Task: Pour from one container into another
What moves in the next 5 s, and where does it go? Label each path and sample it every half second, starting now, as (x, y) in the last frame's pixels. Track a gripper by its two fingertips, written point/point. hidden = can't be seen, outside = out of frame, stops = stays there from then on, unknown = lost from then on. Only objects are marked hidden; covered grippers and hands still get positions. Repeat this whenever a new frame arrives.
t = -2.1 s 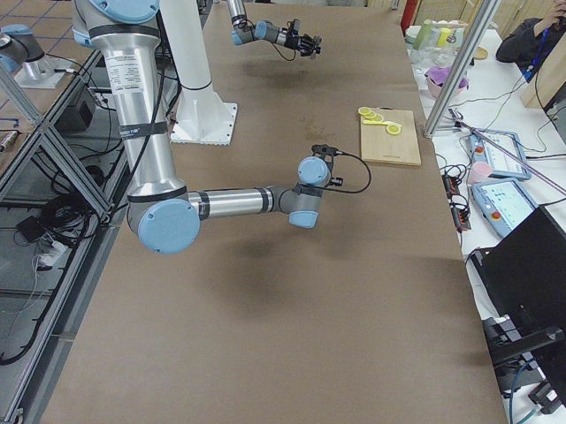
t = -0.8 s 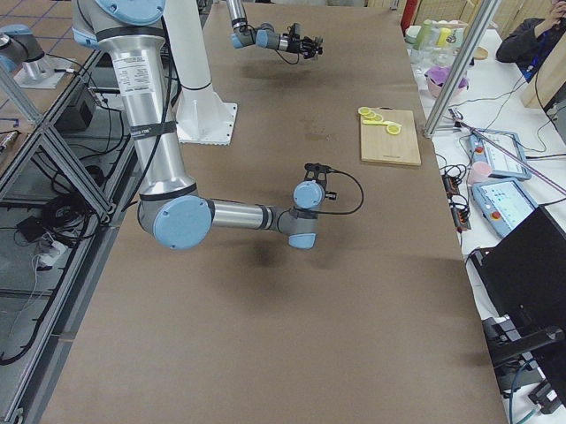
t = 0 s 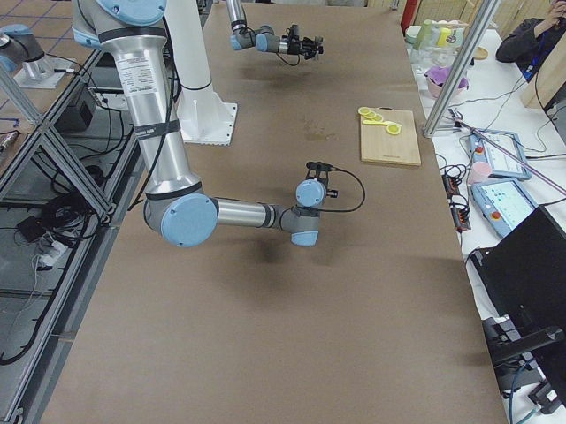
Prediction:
metal jigger: (317, 49) (314, 51) (312, 54) (311, 56) (310, 58) (309, 59) stops
robot's left gripper: (322, 50)/(322, 52) (319, 54)/(319, 57) (317, 56)/(318, 59) (316, 58)/(316, 61) (315, 60)/(315, 62) (315, 60)/(315, 62) (313, 61)/(314, 63) (313, 61)/(313, 64) (311, 62)/(312, 66) (308, 59)/(309, 69) (304, 57)/(304, 67)
robot's right gripper: (315, 190)/(327, 192) (311, 186)/(323, 188) (307, 183)/(319, 185) (305, 184)/(317, 186) (301, 181)/(322, 184) (301, 176)/(323, 180) (306, 169)/(328, 175) (321, 163)/(343, 173) (346, 171)/(366, 187) (361, 190)/(377, 210) (365, 214)/(376, 239)

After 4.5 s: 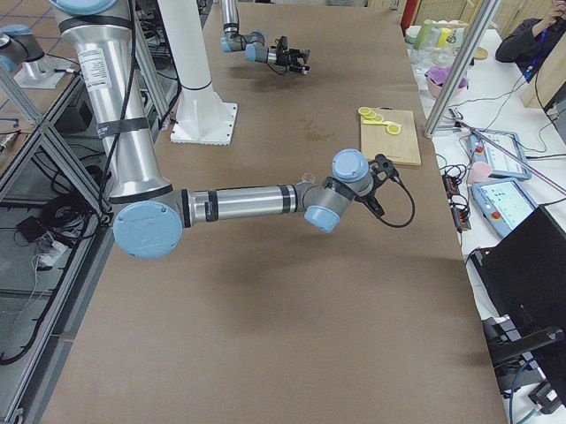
robot's left gripper: (308, 59)/(309, 69) (303, 57)/(304, 67) (298, 50)/(298, 61) (297, 43)/(297, 53) (298, 43)/(298, 53) (305, 42)/(304, 52) (313, 40)/(312, 48) (318, 43)/(314, 50) (318, 36)/(317, 43) (312, 24)/(316, 31) (305, 11)/(309, 19)
robot's right gripper: (361, 192)/(377, 213) (365, 215)/(376, 240) (361, 239)/(365, 267) (354, 262)/(351, 290) (340, 277)/(330, 307) (333, 282)/(319, 312) stops

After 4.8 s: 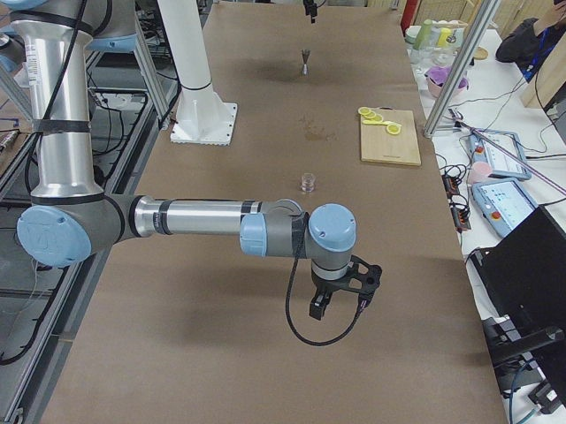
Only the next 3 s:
robot's left gripper: (307, 17)/(312, 25) (300, 5)/(303, 12) outside/(299, 3) outside outside stops

